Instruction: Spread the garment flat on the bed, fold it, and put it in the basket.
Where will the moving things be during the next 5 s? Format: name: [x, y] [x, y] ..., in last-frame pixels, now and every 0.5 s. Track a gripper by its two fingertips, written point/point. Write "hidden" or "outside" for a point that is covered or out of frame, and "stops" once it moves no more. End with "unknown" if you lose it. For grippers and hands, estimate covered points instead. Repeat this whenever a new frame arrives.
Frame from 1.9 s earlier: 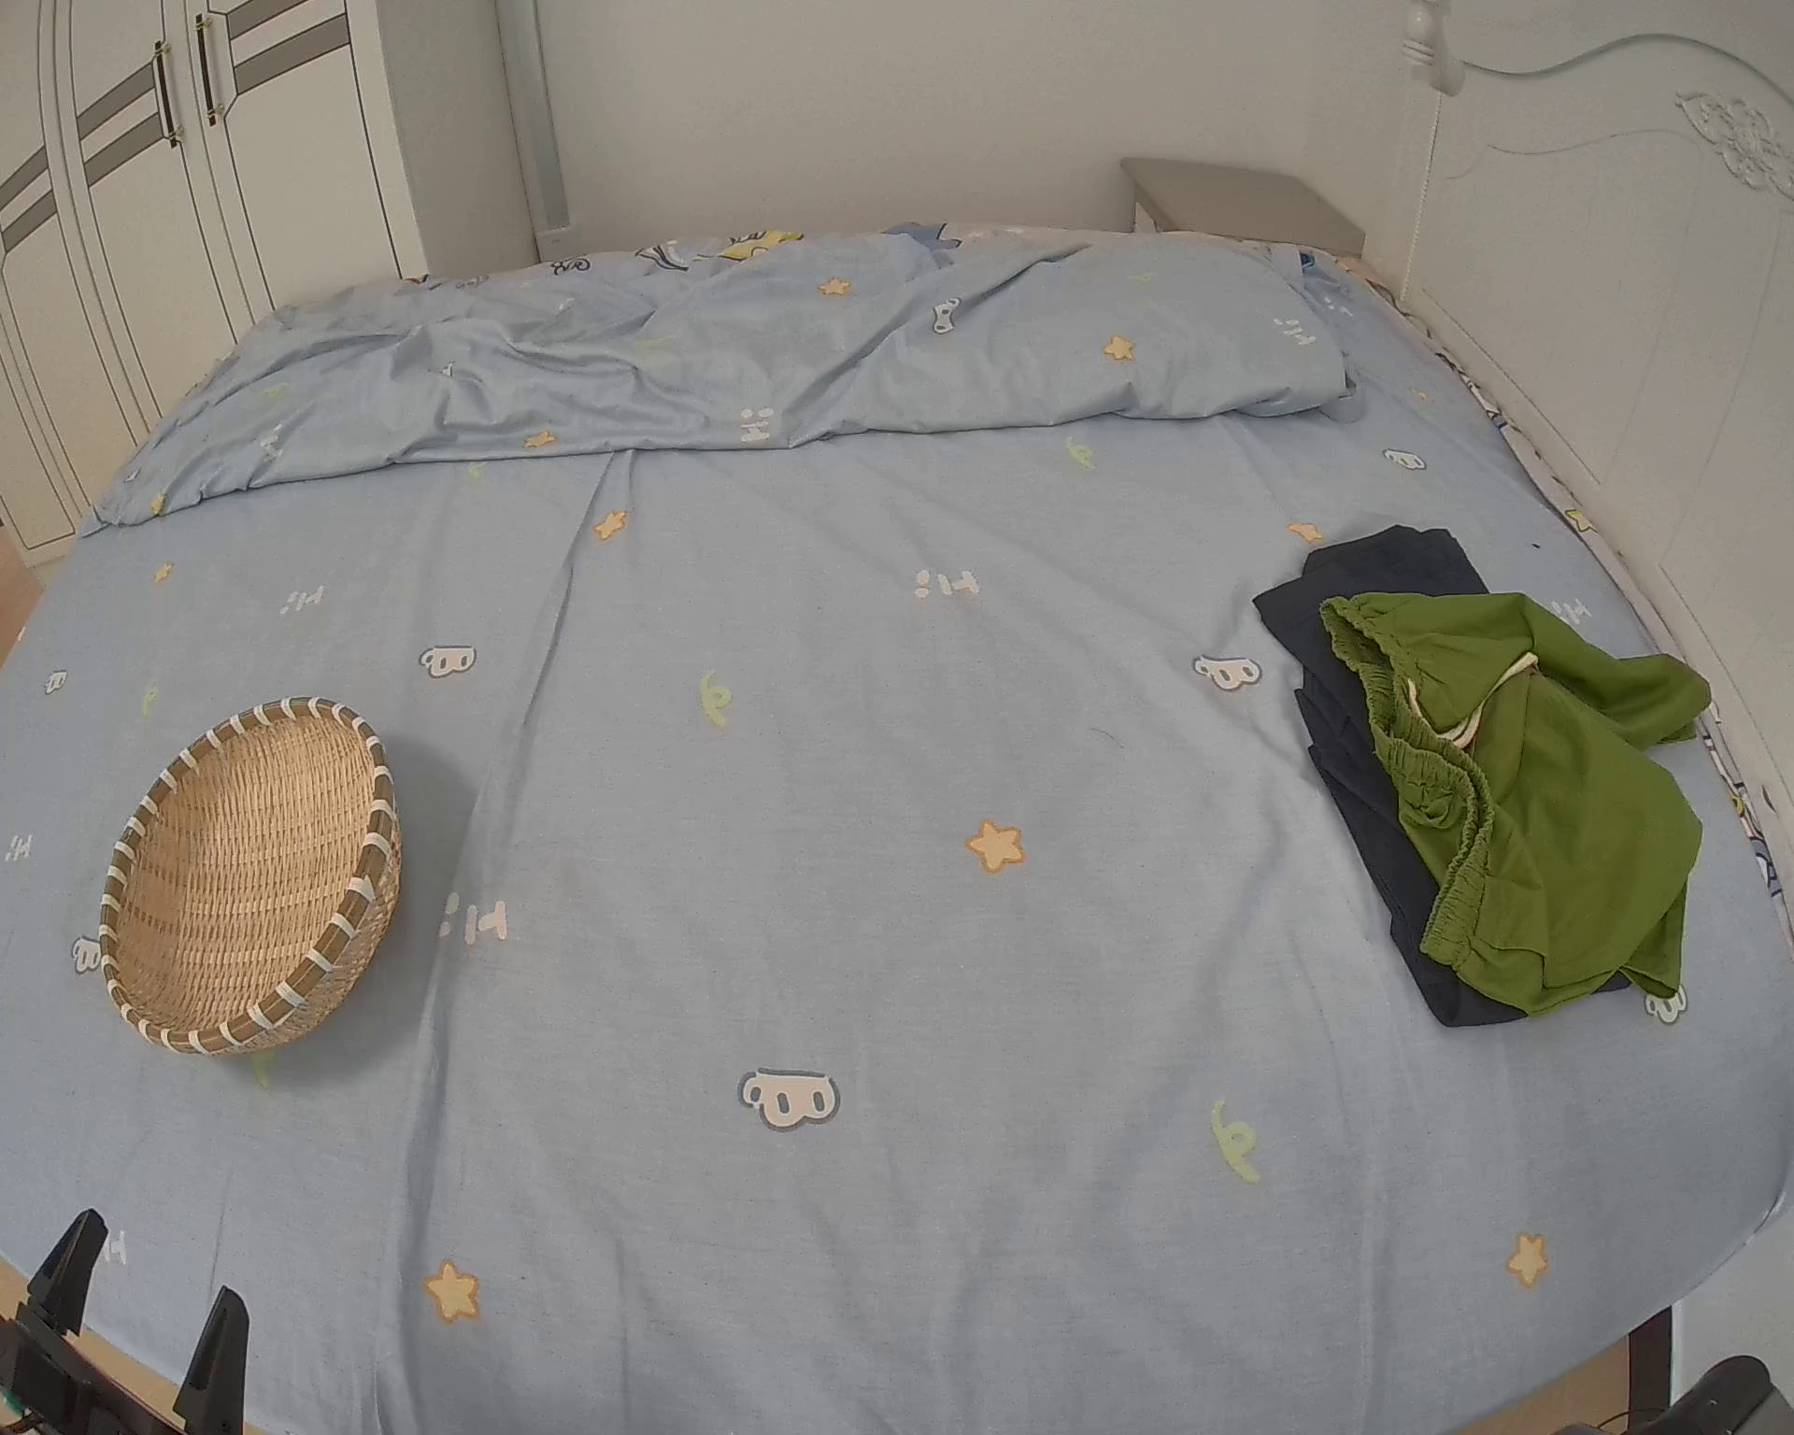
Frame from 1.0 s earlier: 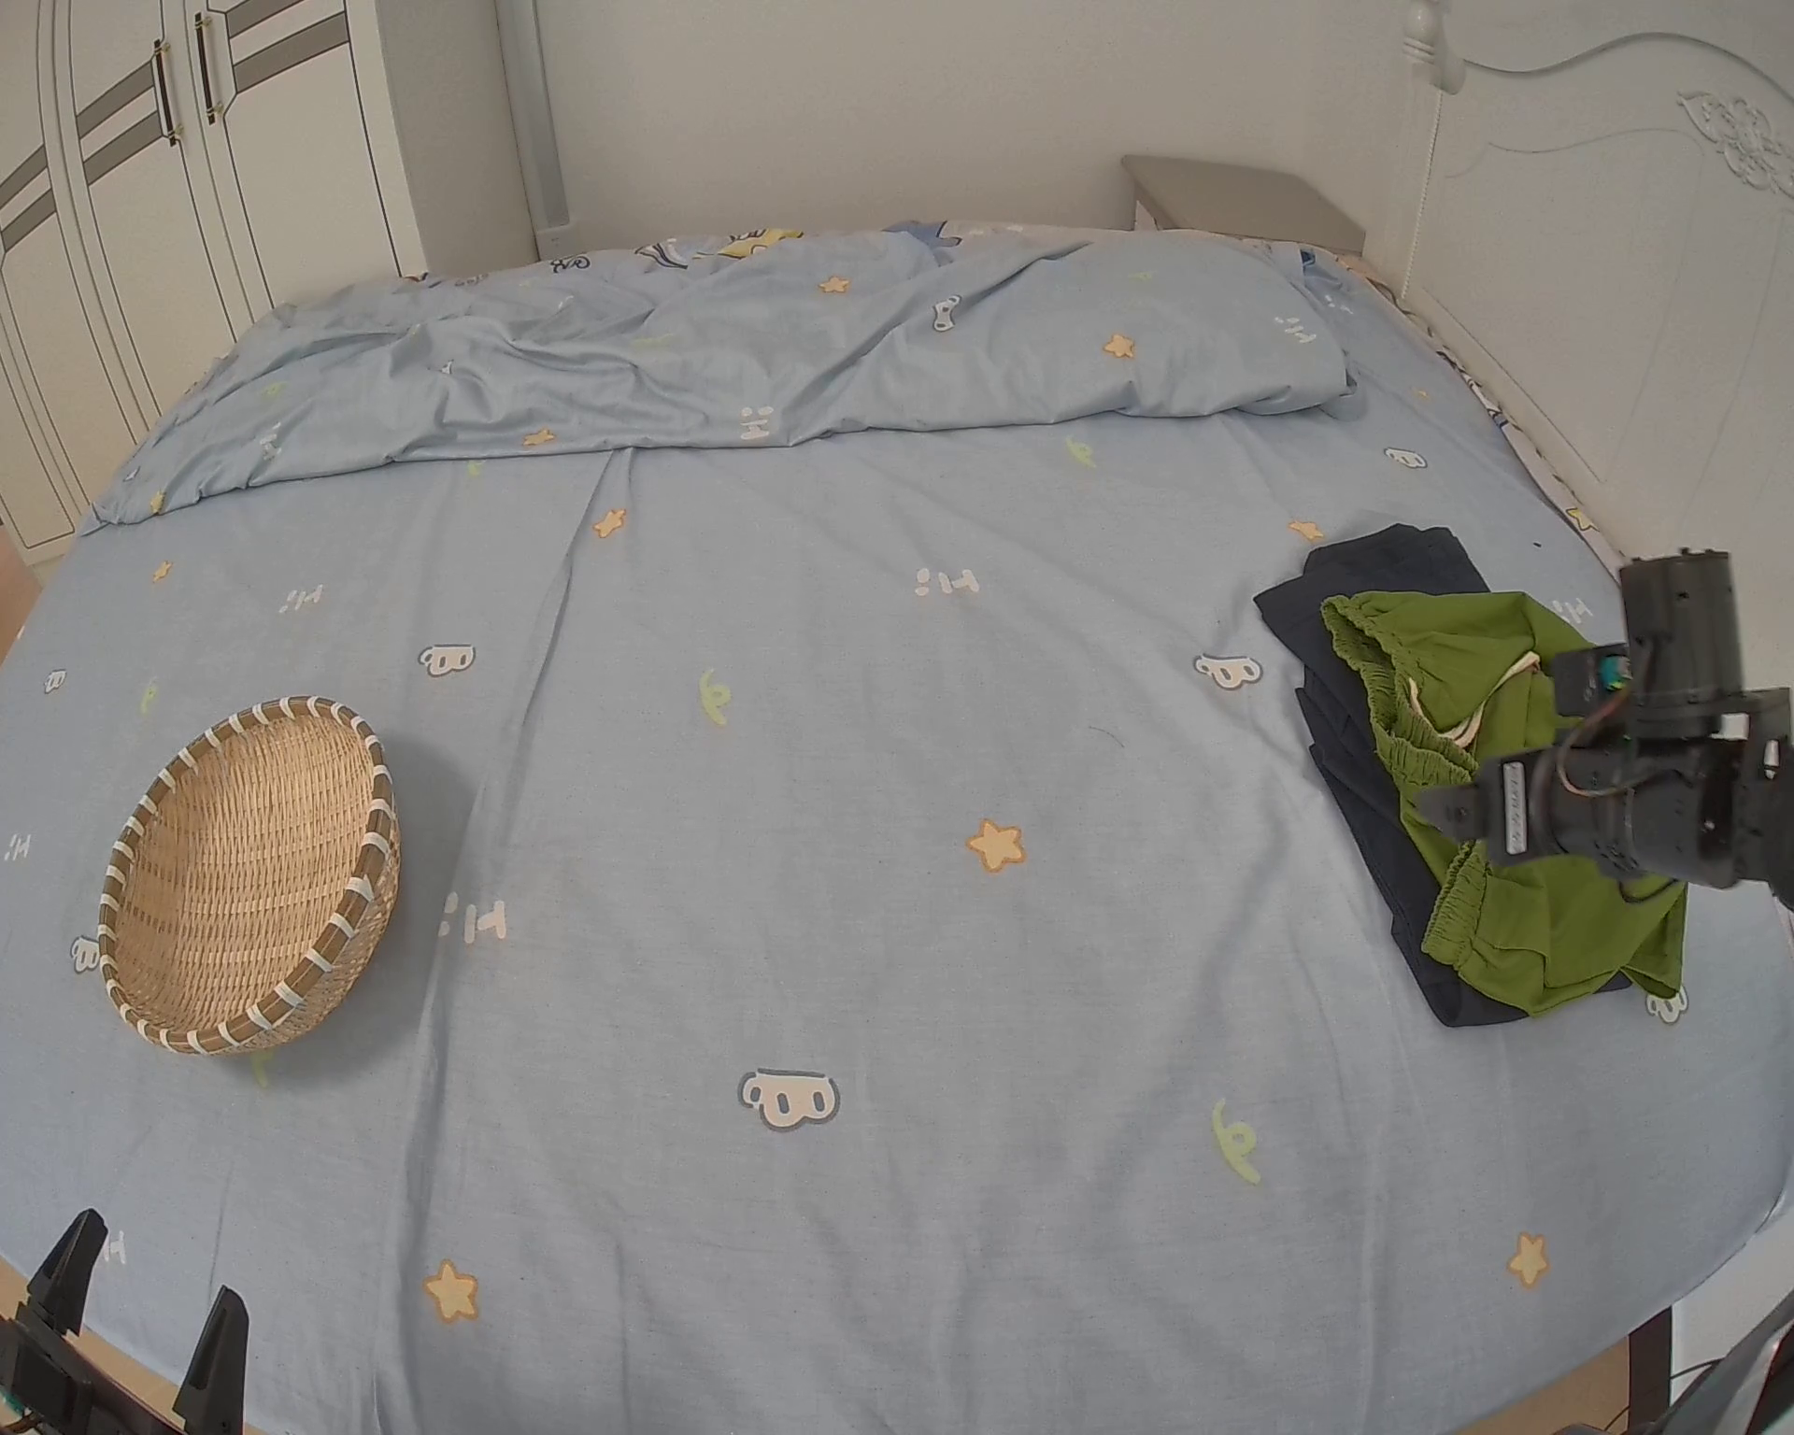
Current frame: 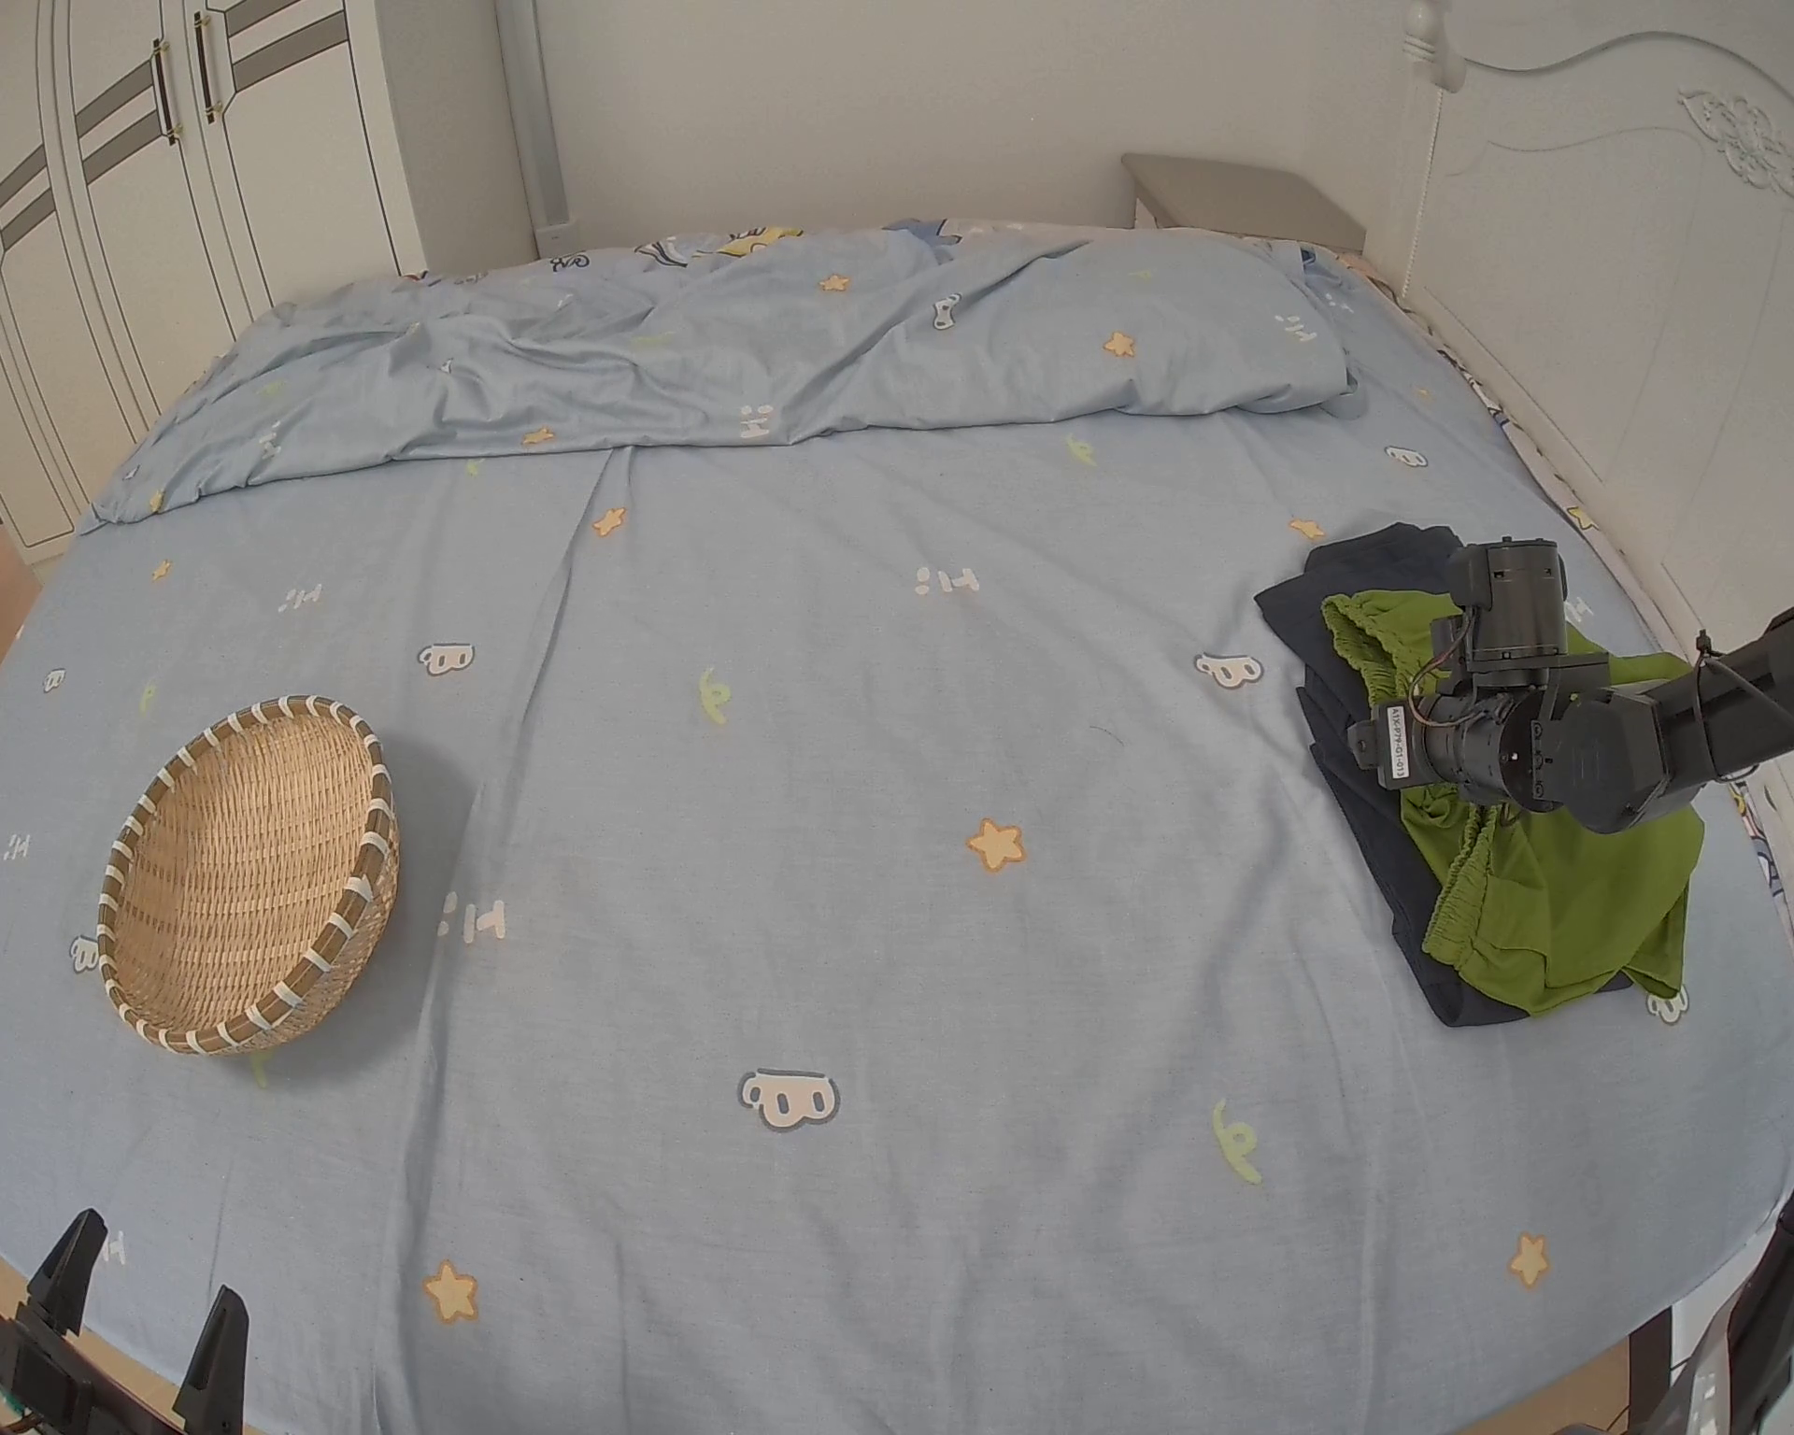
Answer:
green drawstring shorts: [1525, 793] [1493, 798] [1461, 802] [1430, 807] [1204, 905] [1163, 925] stops
robot's left gripper: [91, 1205]/[221, 1285] [91, 1205]/[221, 1285] [91, 1205]/[221, 1285] [91, 1205]/[221, 1285] [91, 1205]/[221, 1285] [91, 1205]/[222, 1285] [68, 1187]/[193, 1268] [44, 1006]/[142, 1115] [415, 982]/[528, 1049] [701, 998]/[795, 1084] [723, 976]/[811, 1046]
robot's right gripper: [1348, 738]/[1460, 717] [1393, 739]/[1404, 737] [1372, 700]/[1384, 698] [1231, 616]/[1246, 620] [873, 660]/[891, 664] [765, 853]/[840, 857] [743, 878]/[932, 886] [950, 726]/[1130, 780] [1161, 634]/[1301, 727] [1338, 727]/[1436, 806] [1394, 709]/[1481, 791]

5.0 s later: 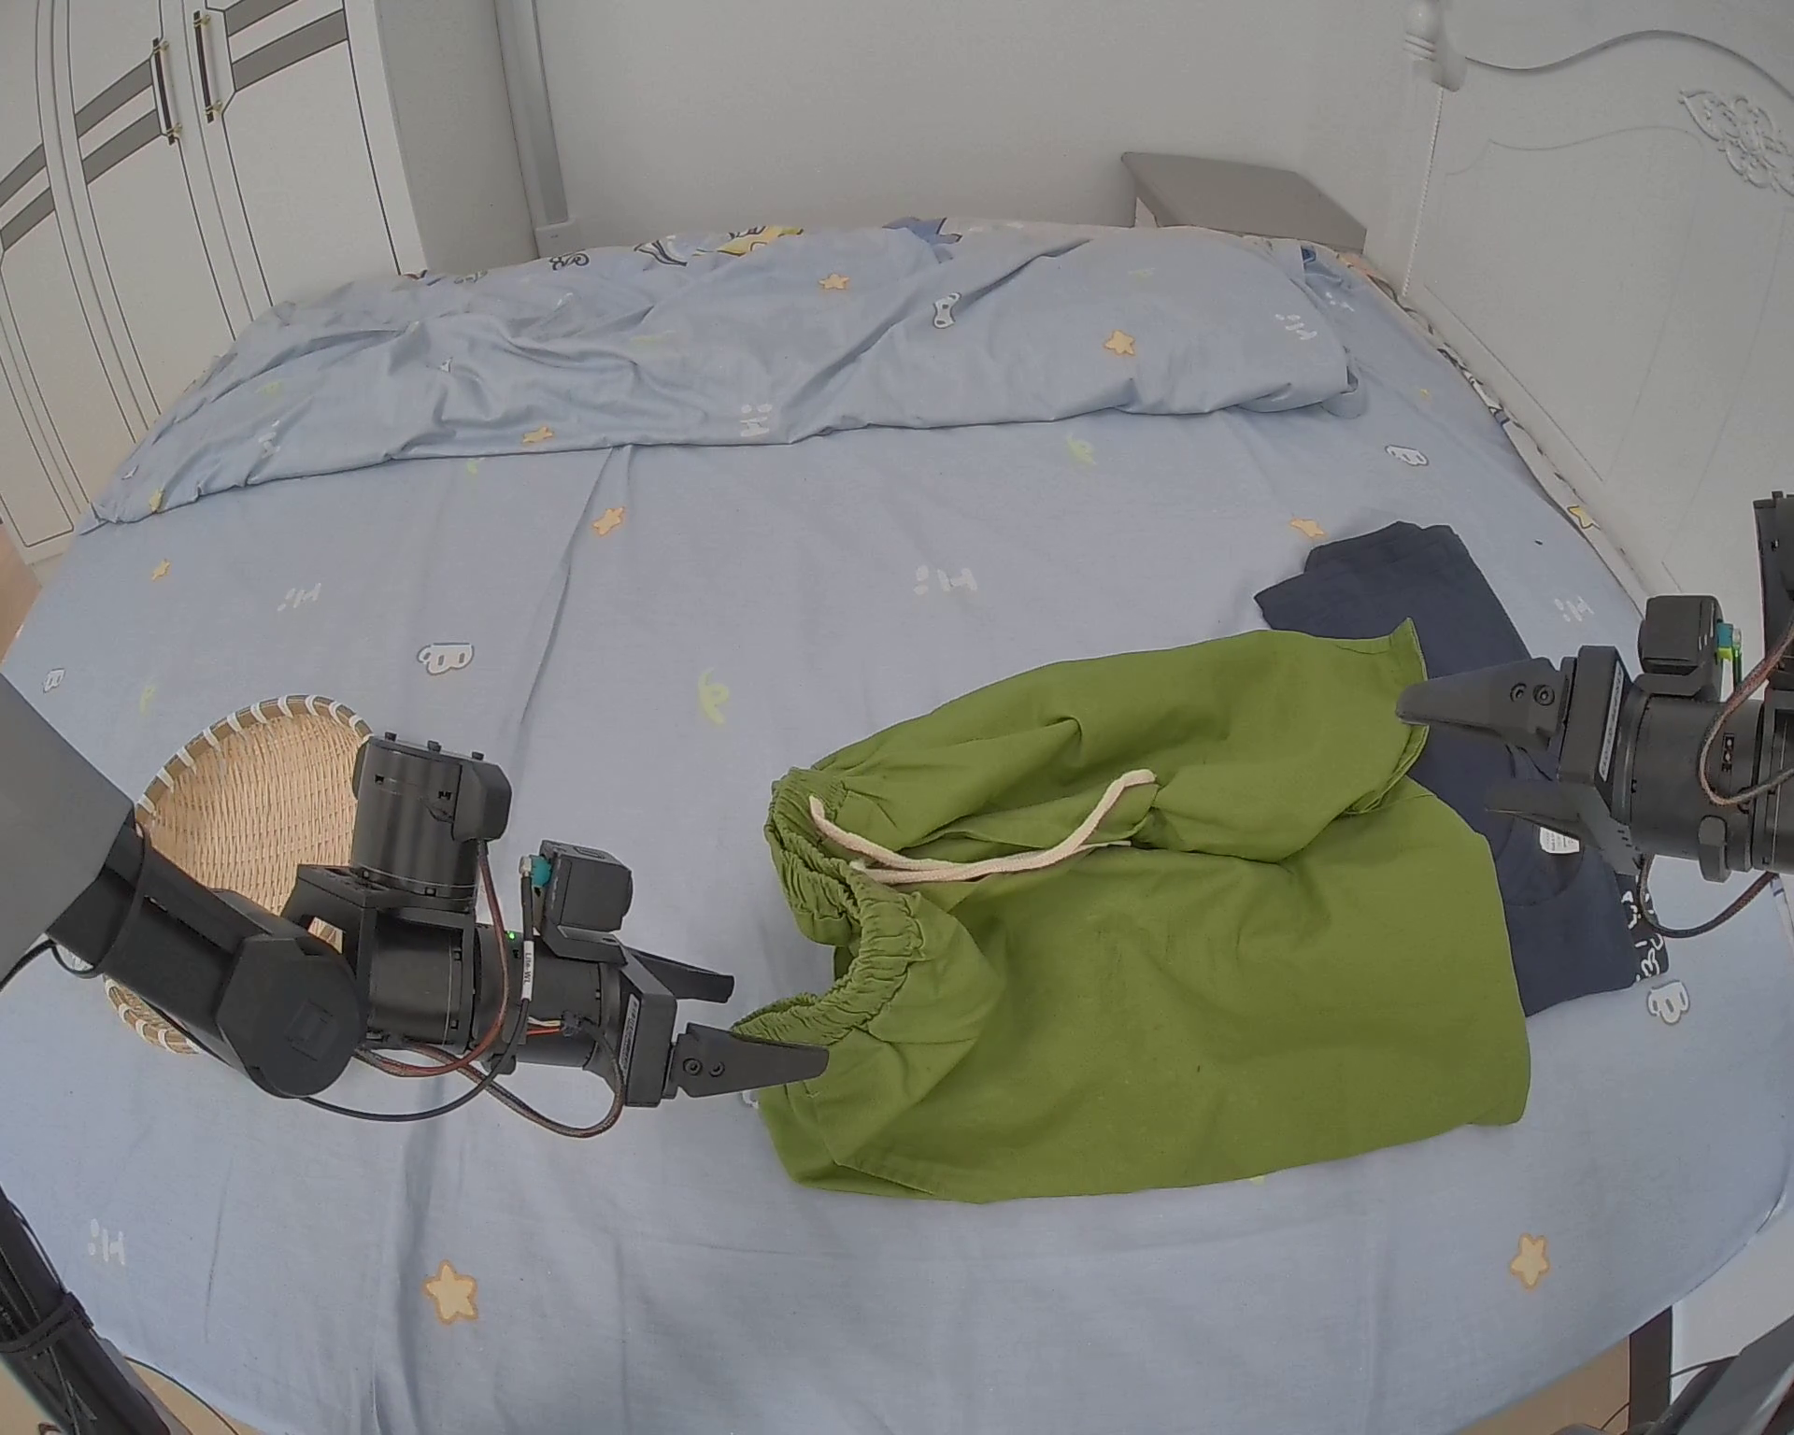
green drawstring shorts: [1163, 925] [1163, 925] [1158, 928] [1068, 939] [1026, 947] [998, 950] [998, 950] [995, 950] [981, 950] [978, 959] [962, 1001]
robot's left gripper: [723, 976]/[811, 1046] [769, 1002]/[836, 1061] [770, 1057]/[778, 1063] [602, 1044]/[608, 1043] [545, 1062]/[551, 1060] [508, 1046]/[514, 1043] [508, 1048]/[514, 1045] [499, 1039]/[504, 1035] [488, 1032]/[492, 1028] [488, 1036]/[492, 1033] [449, 1069]/[453, 1064]
robot's right gripper: [1394, 709]/[1481, 791] [1398, 711]/[1485, 794] [1396, 724]/[1484, 803] [1434, 888]/[1508, 930] [1427, 1124]/[1497, 1136] [1395, 1198]/[1457, 1205] [1361, 1190]/[1416, 1204] [1337, 1195]/[1382, 1214] [1330, 1196]/[1368, 1218] [1341, 1213]/[1349, 1217] [1347, 1241]/[1351, 1243]

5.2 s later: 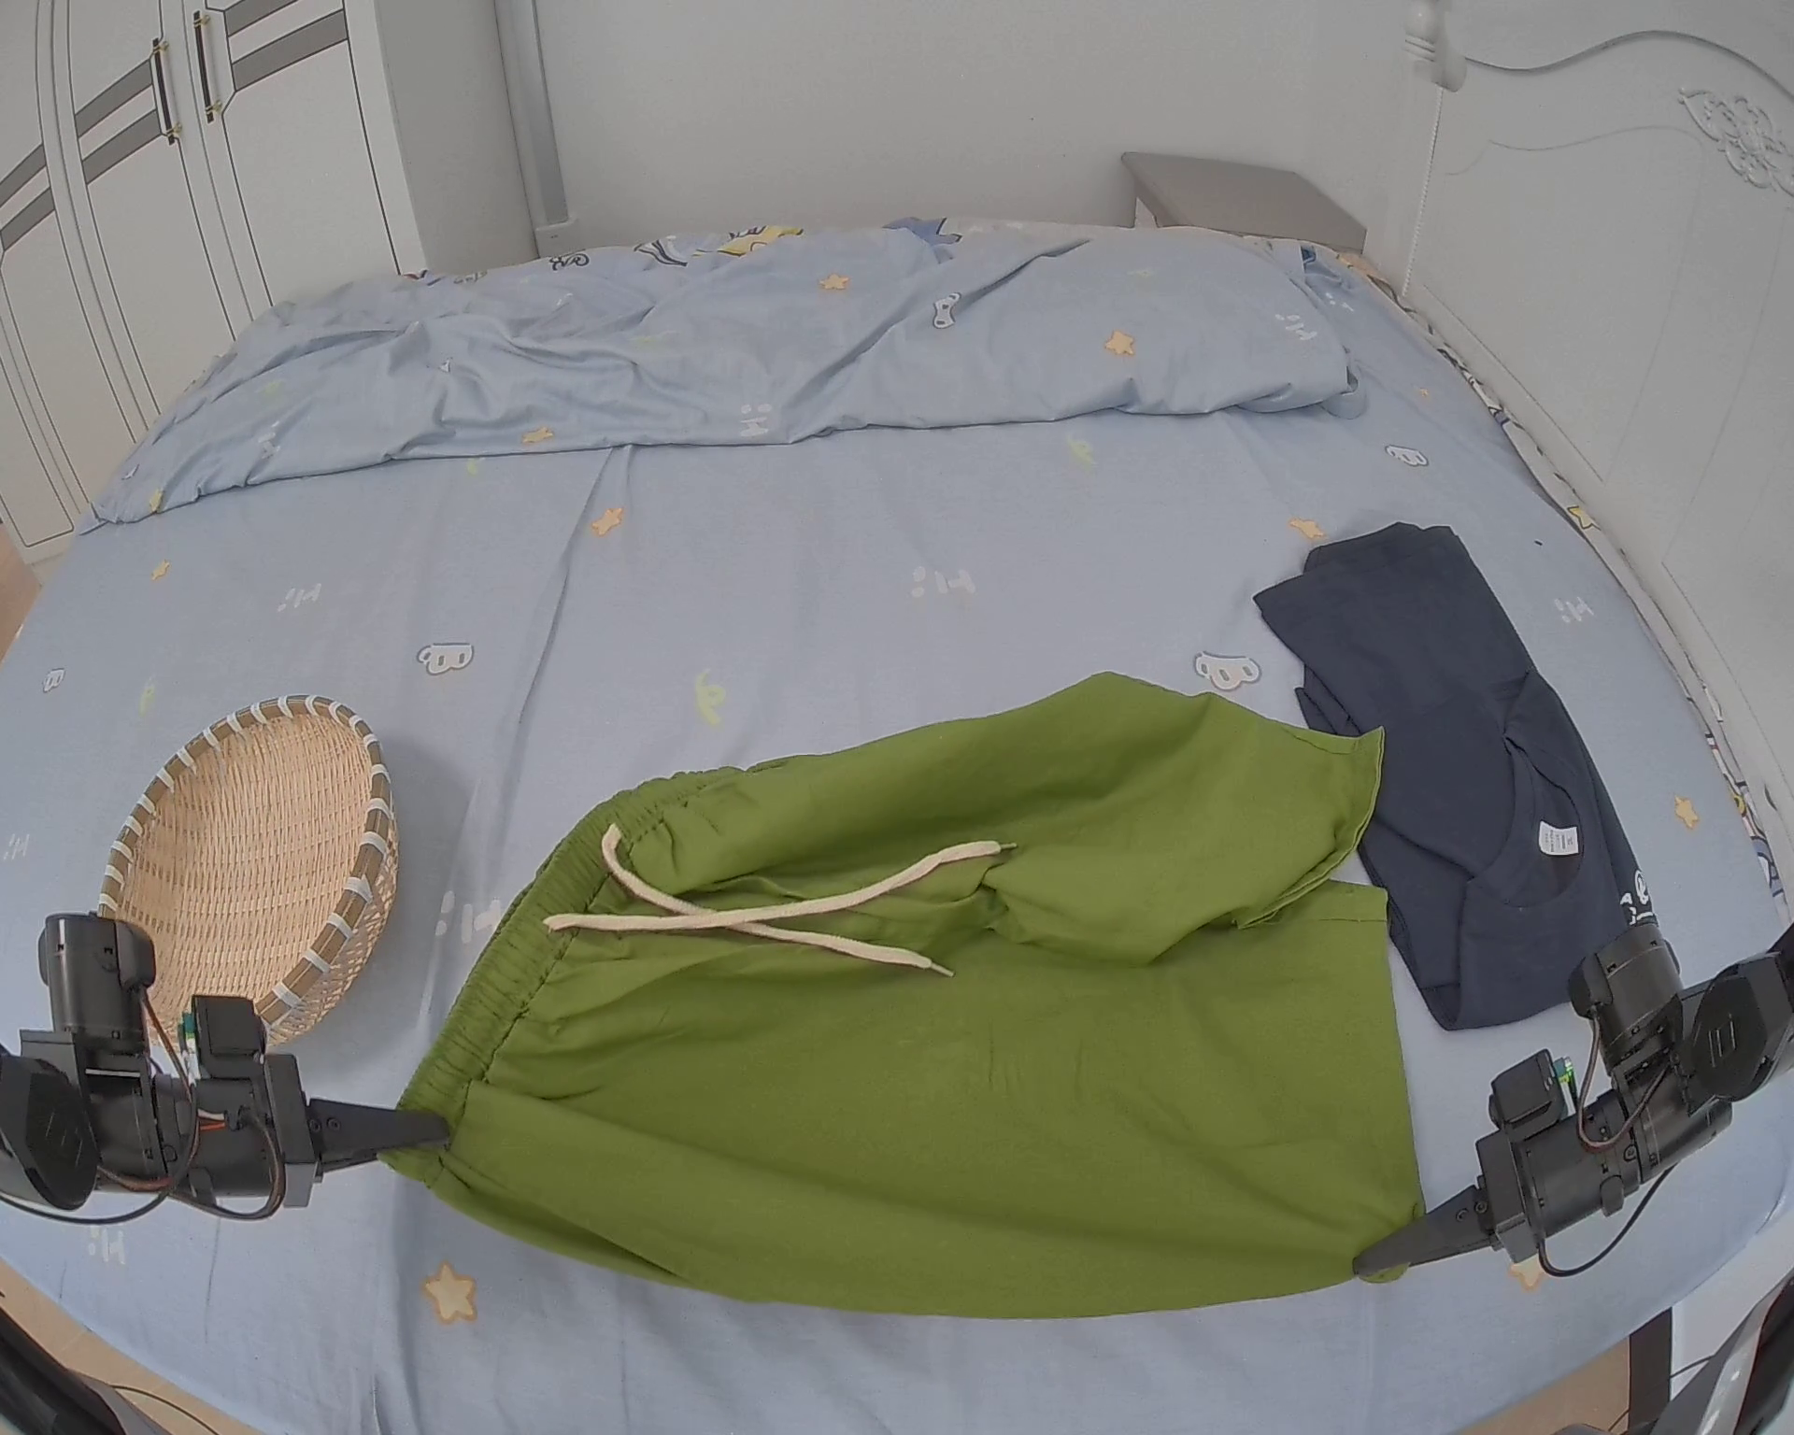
green drawstring shorts: [956, 1017] [930, 1090] [921, 1120] [921, 1125] [922, 1127] [922, 1127] [922, 1127] [922, 1127] [922, 1127] [919, 1123] [912, 1115]
robot's left gripper: [427, 1120]/[431, 1115] [412, 1294]/[419, 1292] [403, 1346]/[411, 1345] [395, 1361]/[441, 1359] [367, 1340]/[432, 1323] [338, 1034]/[386, 972] [488, 791]/[556, 694] [543, 863]/[614, 785] [581, 900]/[643, 839] [594, 879]/[603, 870] [547, 826]/[556, 817]
robot's right gripper: [1353, 1263]/[1357, 1266] [1348, 1318]/[1354, 1317] [1347, 1347]/[1354, 1345] [1334, 1362]/[1363, 1354] [1328, 1337]/[1400, 1310] [1374, 1064]/[1446, 1044] [1351, 746]/[1426, 756] [1311, 740]/[1389, 755] [1304, 751]/[1382, 766] [1302, 756]/[1380, 771] [1302, 714]/[1378, 735]

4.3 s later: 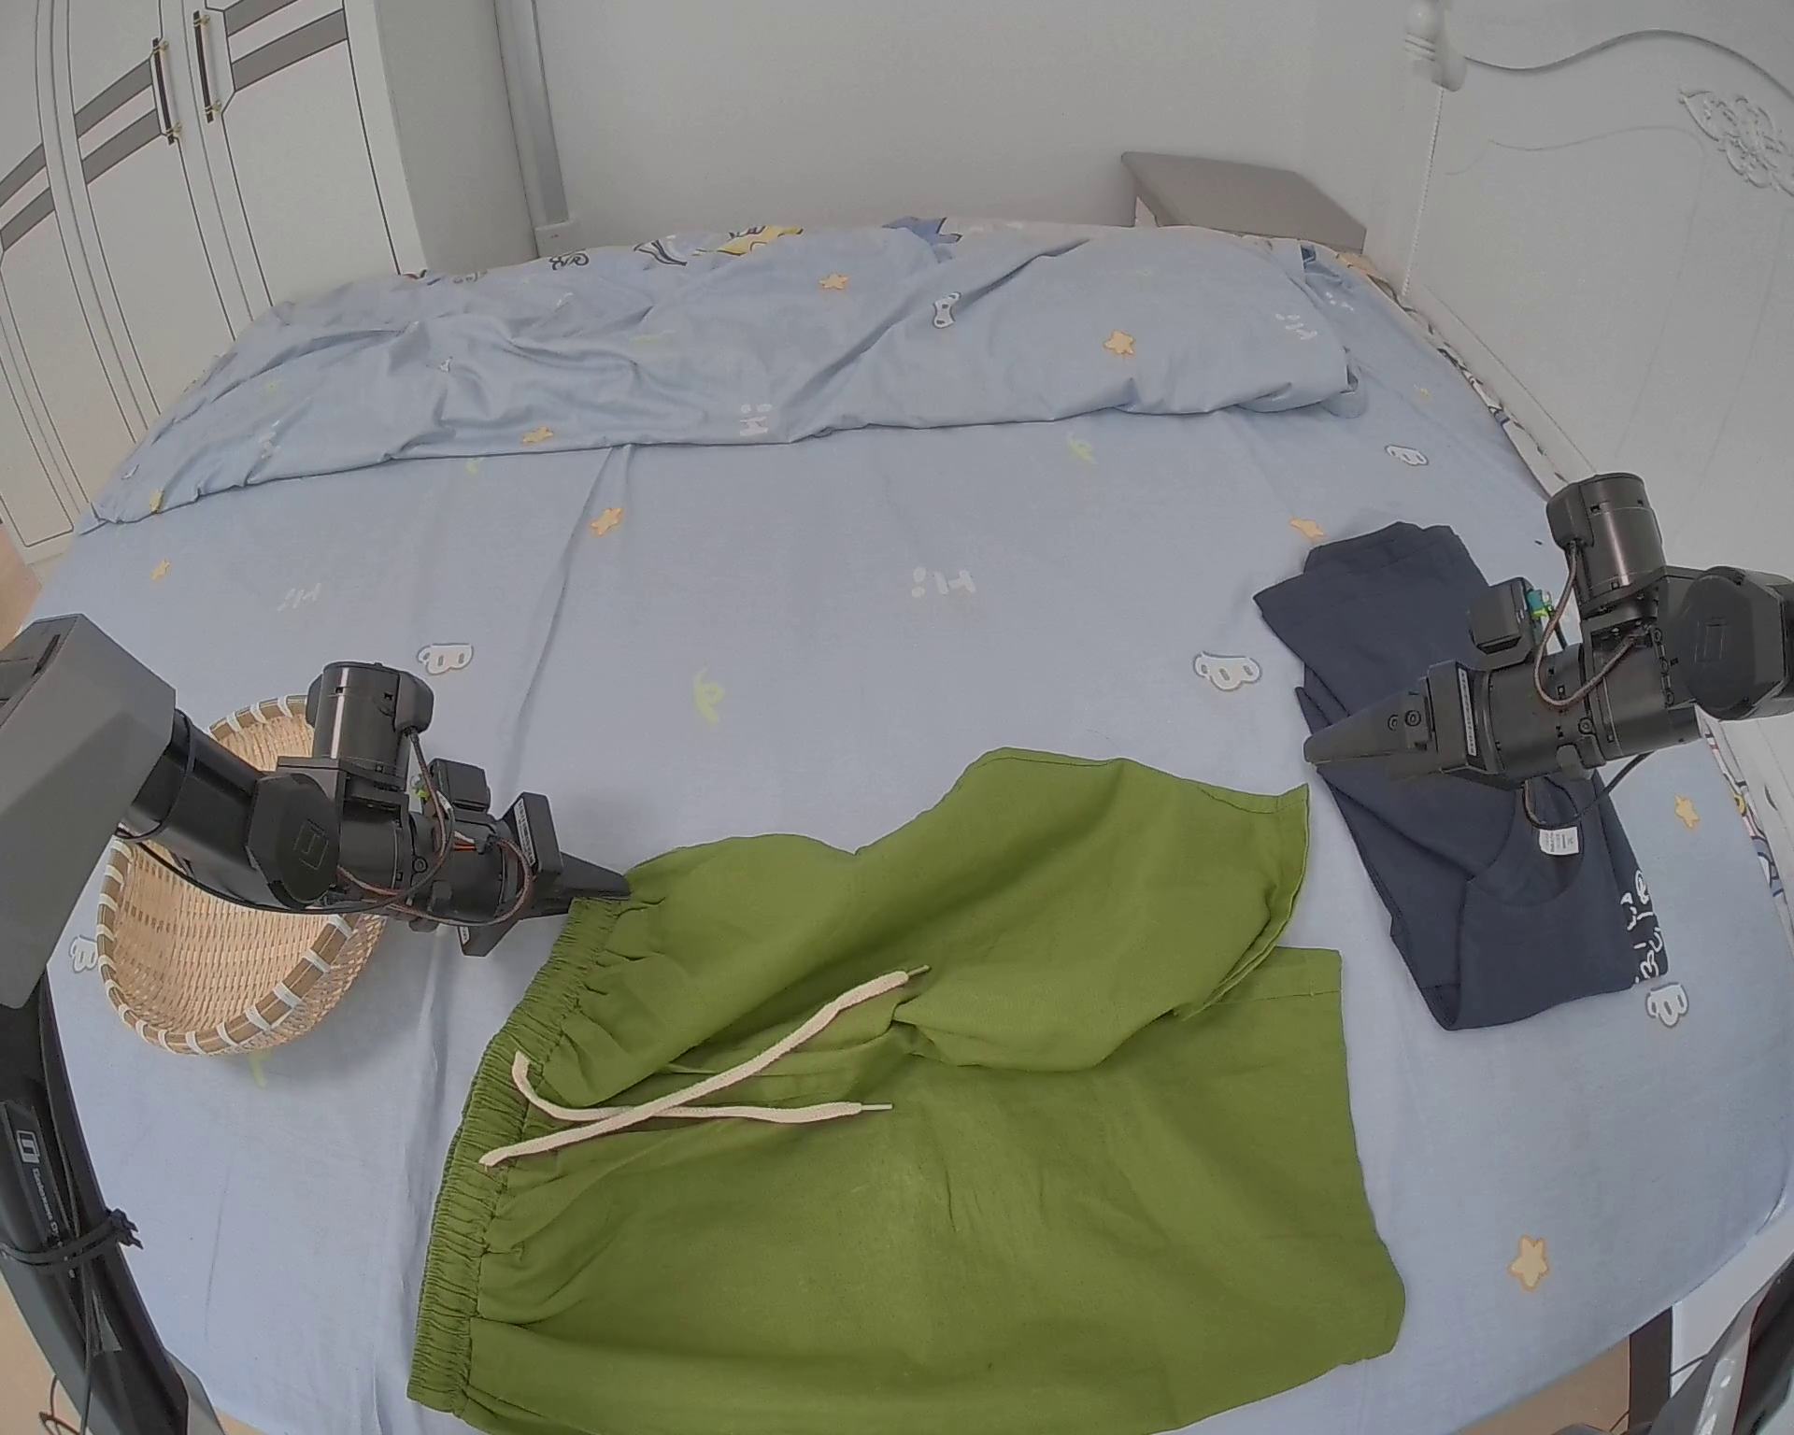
green drawstring shorts: [922, 1127] [915, 1118] [907, 1109] [903, 1104] [901, 1091] [899, 1057] [894, 1027] [887, 1016] [887, 1014] [891, 1007] [897, 1025]
robot's left gripper: [604, 889]/[612, 881] [558, 842]/[567, 833] [542, 816]/[551, 807] [539, 814]/[548, 805] [539, 814]/[547, 805] [507, 786]/[516, 777] [477, 732]/[485, 723] [466, 708]/[474, 699] [461, 706]/[469, 697] [458, 704]/[466, 695] [437, 740]/[499, 673]
robot's right gripper: [1302, 755]/[1380, 770] [1306, 737]/[1384, 755] [1262, 754]/[1340, 774] [1209, 813]/[1290, 827] [1242, 825]/[1247, 825] [1253, 764]/[1258, 765] [1258, 601]/[1264, 603] [1236, 662]/[1241, 664] [1218, 629]/[1224, 629] [1218, 584]/[1223, 584] [1211, 593]/[1226, 595]

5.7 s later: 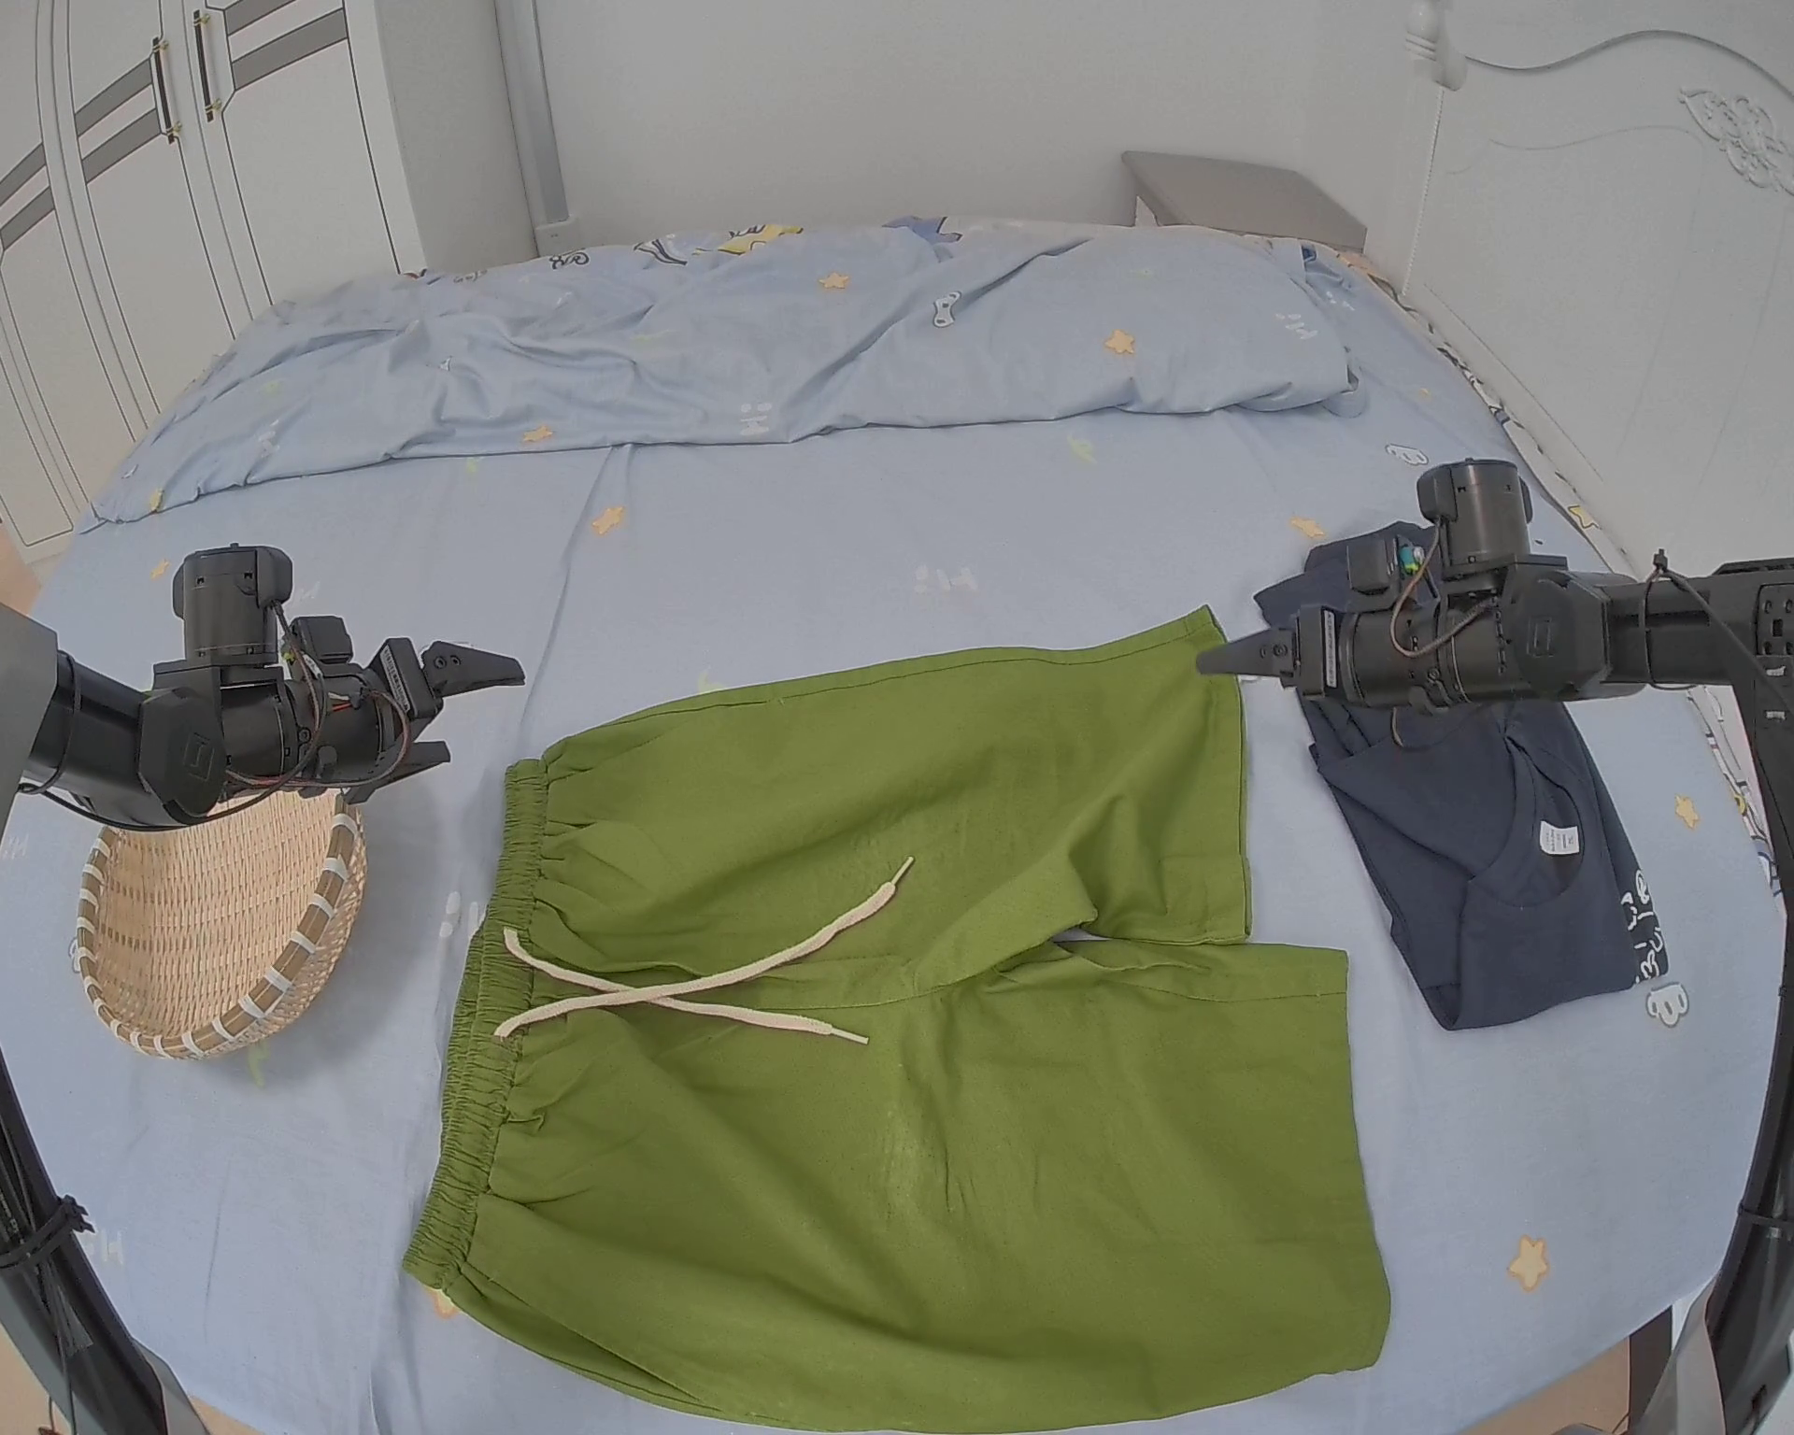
robot's left gripper: [438, 742]/[507, 668] [444, 740]/[515, 664] [450, 739]/[522, 664] [450, 739]/[522, 664] [448, 743]/[519, 667] [450, 747]/[521, 671] [451, 750]/[521, 673] [430, 801]/[502, 713] [404, 1138]/[476, 1073] [381, 1237]/[460, 1206] [448, 1270]/[513, 1241]
robot's right gripper: [1194, 670]/[1275, 681] [1223, 883]/[1293, 895] [1171, 913]/[1242, 917] [1186, 912]/[1198, 913] [1258, 908]/[1262, 909] [1298, 903]/[1301, 905] [1323, 913]/[1335, 919] [1309, 881]/[1370, 914] [1386, 926]/[1435, 955] [1411, 988]/[1456, 999] [1411, 997]/[1454, 1004]

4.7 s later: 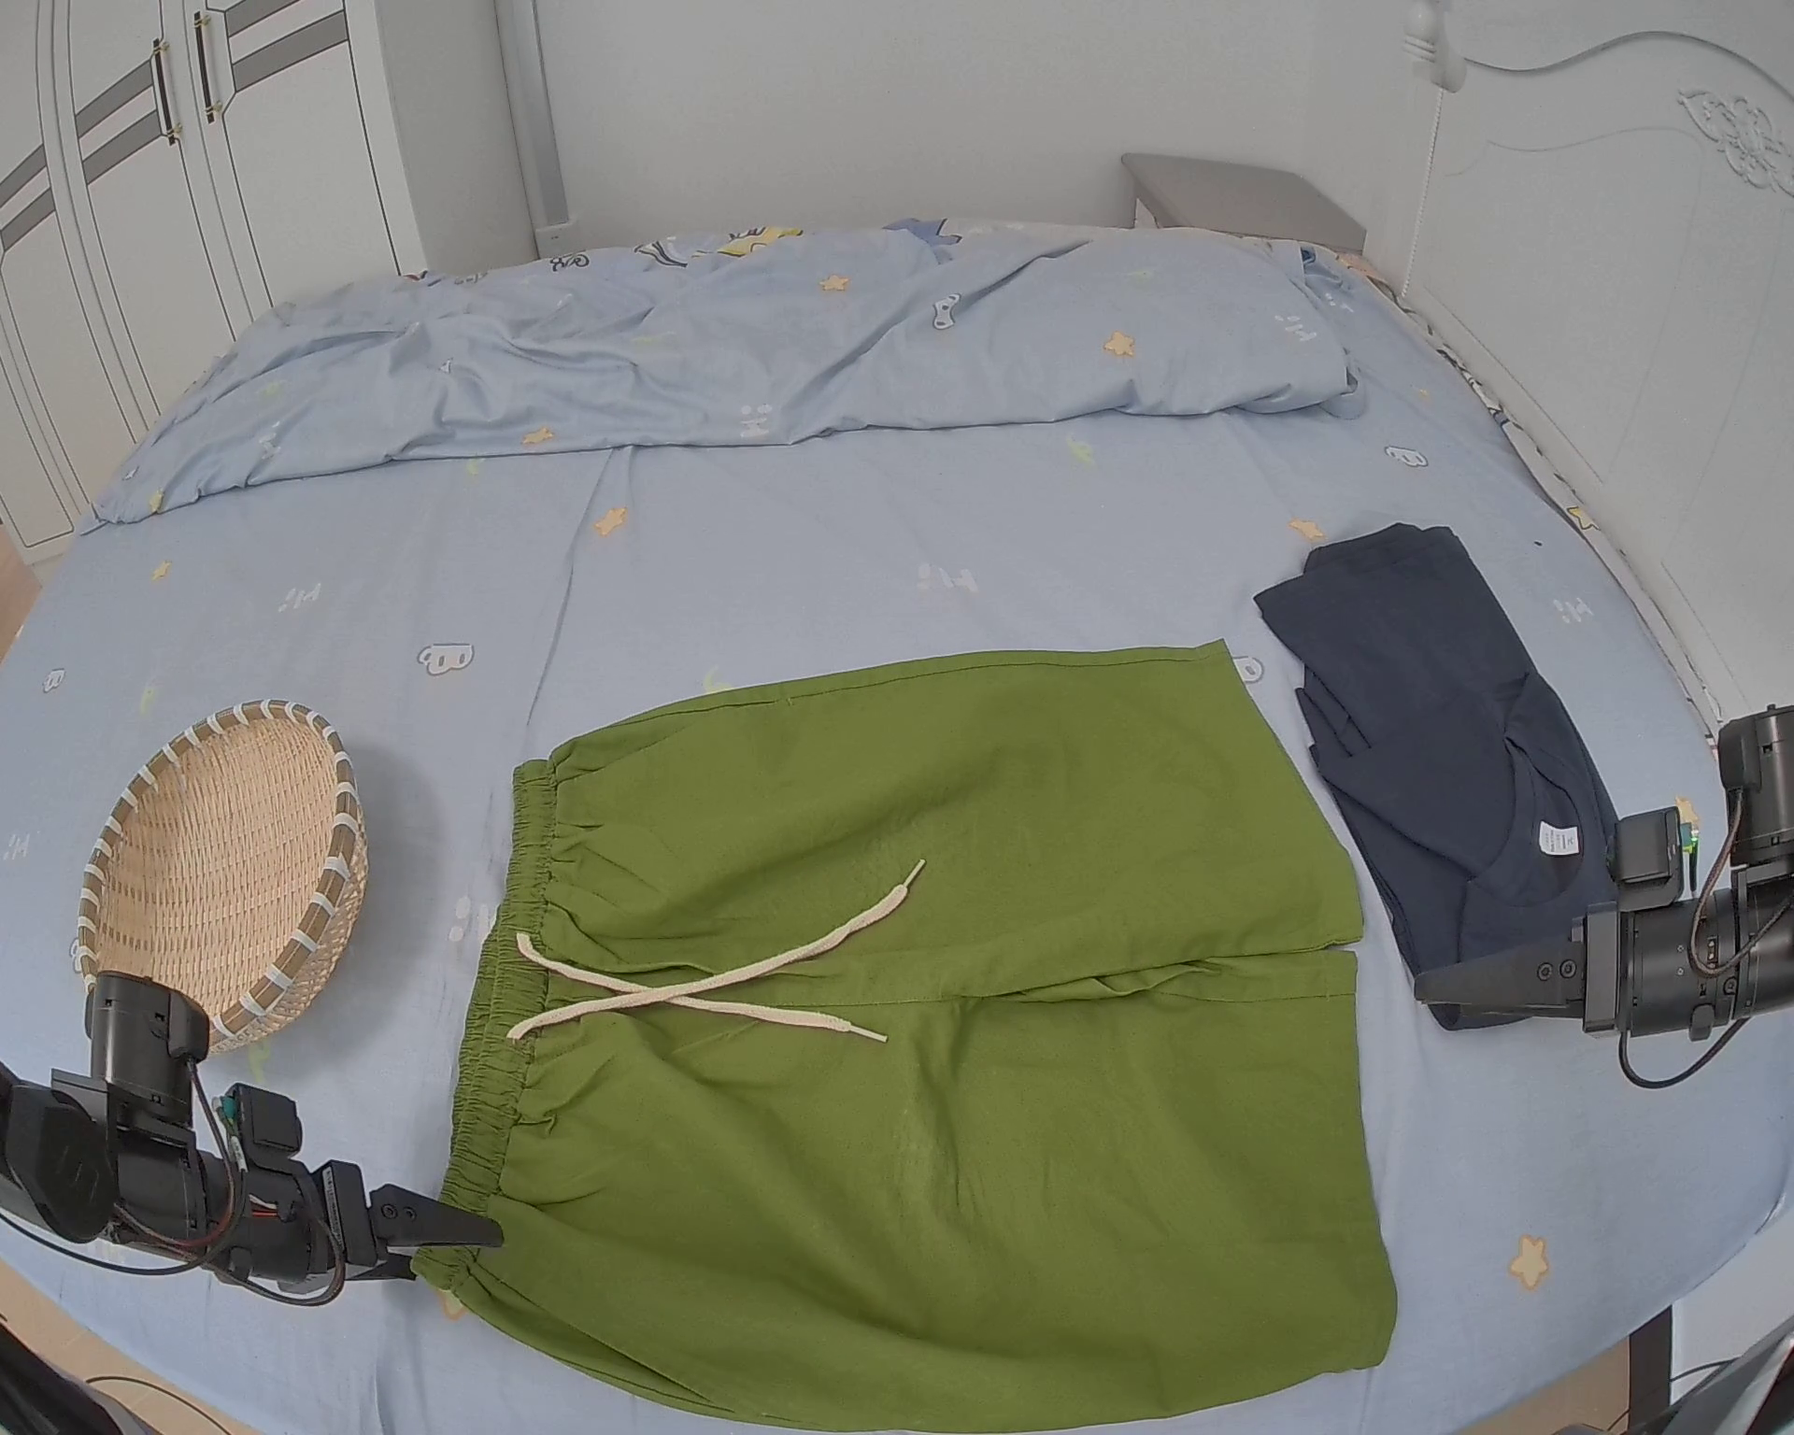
robot's left gripper: [408, 1255]/[489, 1224] [470, 1255]/[483, 1249] [454, 1256]/[462, 1251] [452, 1254]/[460, 1250] [444, 1244]/[452, 1239] stops
robot's right gripper: [1414, 990]/[1458, 1000] [1410, 1002]/[1453, 1008] [1404, 1151]/[1450, 1144] [1362, 1400]/[1411, 1353] [1316, 1396]/[1370, 1349] [1287, 1408]/[1343, 1362] [1263, 1417]/[1319, 1369] [1266, 1418]/[1322, 1373] [1295, 1400]/[1306, 1393] [1320, 1423]/[1323, 1421] [1336, 1380]/[1339, 1378]

